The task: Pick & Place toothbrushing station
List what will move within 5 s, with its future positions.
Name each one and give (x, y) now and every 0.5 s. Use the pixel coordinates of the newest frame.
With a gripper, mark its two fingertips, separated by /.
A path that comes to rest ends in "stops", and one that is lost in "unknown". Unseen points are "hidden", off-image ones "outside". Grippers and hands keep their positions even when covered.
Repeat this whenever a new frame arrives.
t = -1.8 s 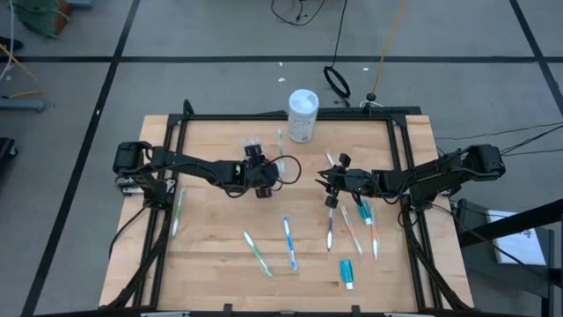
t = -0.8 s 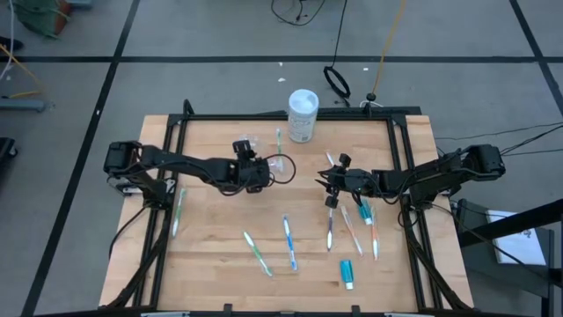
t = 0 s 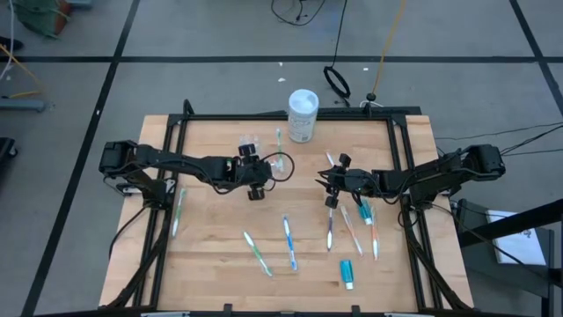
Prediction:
robot's left gripper: (264, 163)/(266, 173) (264, 161)/(266, 171) (268, 160)/(270, 169) (263, 157)/(265, 166) (265, 154)/(268, 163) (259, 148)/(262, 157) (254, 144)/(257, 153) (246, 141)/(250, 150) (240, 134)/(246, 143) (234, 130)/(241, 139) (242, 139)/(248, 148)
robot's right gripper: (315, 179)/(317, 173) (315, 179)/(317, 173) (315, 179)/(317, 173) (315, 179)/(317, 173) (315, 179)/(318, 173) (315, 179)/(318, 173) (315, 179)/(318, 173) (315, 179)/(317, 173) (315, 178)/(317, 172) (322, 189)/(323, 182) (341, 179)/(345, 172)

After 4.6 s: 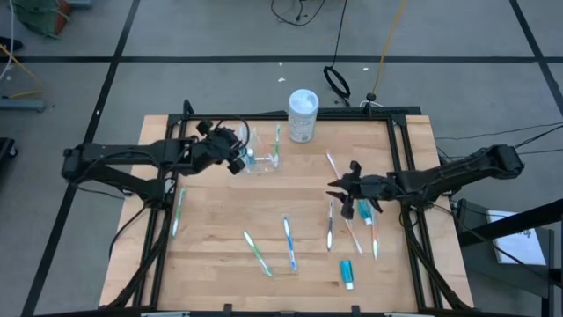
orange and white toothbrush: (337, 173) (337, 173) (338, 174) (336, 176) (323, 179) (306, 180) (297, 168) (284, 147) stops
robot's left gripper: (235, 131)/(242, 140) (242, 140)/(248, 149) (242, 140)/(248, 149) (245, 145)/(250, 154) (240, 145)/(245, 155) (230, 147)/(235, 157) stops
robot's right gripper: (327, 191)/(328, 185) (344, 180)/(349, 172) (343, 186)/(349, 178) (342, 191)/(346, 185) (336, 181)/(337, 181) (309, 187)/(309, 187) (288, 156)/(288, 156) (294, 148)/(294, 148) (298, 147)/(298, 147) (295, 153)/(295, 153) (291, 152)/(289, 151)

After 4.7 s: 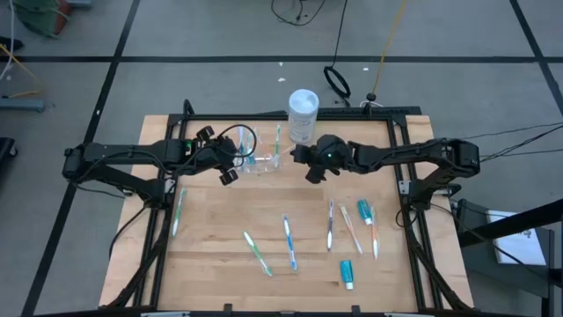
robot's left gripper: (231, 145)/(236, 155) (231, 145)/(236, 154) (231, 145)/(236, 154) (233, 144)/(238, 153) (235, 144)/(240, 153) (236, 146)/(241, 155) (245, 160)/(248, 169) (239, 191)/(242, 201) (200, 194)/(208, 199) (193, 195)/(203, 197) (188, 207)/(198, 210)
robot's right gripper: (291, 153)/(291, 153) (290, 154)/(287, 153) (287, 141)/(287, 136) (298, 135)/(298, 134) (290, 133)/(290, 133) (297, 138)/(297, 138) (331, 181)/(331, 180) (326, 179)/(326, 179) (326, 179)/(326, 179) (320, 177)/(320, 177) (320, 177)/(320, 177)

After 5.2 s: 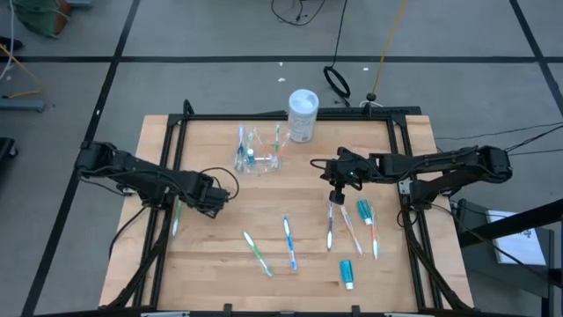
robot's left gripper: (190, 200)/(198, 205) (187, 188)/(194, 194) (184, 186)/(191, 191) (183, 181)/(191, 185) (182, 182)/(190, 186) (181, 186)/(187, 192) (177, 181)/(183, 188) (178, 186)/(183, 191) (180, 189)/(182, 192) (186, 210)/(187, 210) (172, 230)/(172, 230)

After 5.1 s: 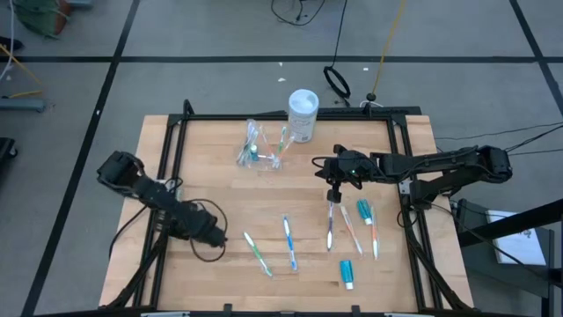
green and white toothbrush: hidden (188, 210) (197, 205) (201, 200) (199, 199) (198, 197) (197, 199) (222, 201) (252, 203) (272, 206) (280, 208)
robot's left gripper: (170, 232)/(170, 233) (177, 234)/(177, 234) (202, 222)/(202, 222) (200, 202)/(201, 203) (199, 192)/(202, 201) (205, 195)/(207, 205) (206, 199)/(206, 208) (219, 203)/(219, 204) (255, 203)/(255, 204) (276, 214)/(275, 214) (284, 217)/(283, 217)
robot's right gripper: (315, 174)/(315, 174) (314, 173)/(314, 173) (313, 173)/(313, 173) (313, 173)/(313, 173) (313, 173)/(313, 173) (313, 173)/(314, 173) (313, 173)/(314, 173) (306, 166)/(306, 165) (305, 169)/(305, 168) (291, 191)/(291, 183) (289, 209)/(286, 201)

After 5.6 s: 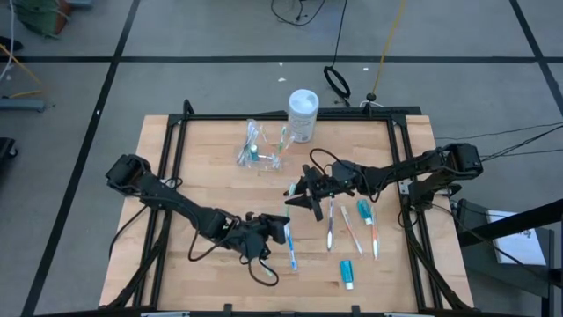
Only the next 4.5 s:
green and white toothbrush: (289, 210) (287, 204) (286, 199) (283, 186) (281, 158) (276, 154) (268, 145) stops
robot's left gripper: (289, 220)/(288, 219) (290, 219)/(287, 219) (289, 212)/(286, 218) (276, 181)/(279, 188) (239, 145)/(244, 152) (237, 149)/(242, 156) (240, 154)/(244, 161) (243, 161)/(247, 168) (256, 189)/(257, 197) (256, 236)/(254, 242)
robot's right gripper: (285, 201)/(284, 194) (285, 199)/(285, 199) (286, 194)/(286, 193) (284, 174)/(284, 173) (288, 147)/(288, 147) (279, 147)/(280, 146) (282, 149)/(283, 147) (282, 151)/(286, 143) (294, 162)/(299, 150) (309, 174)/(312, 163)

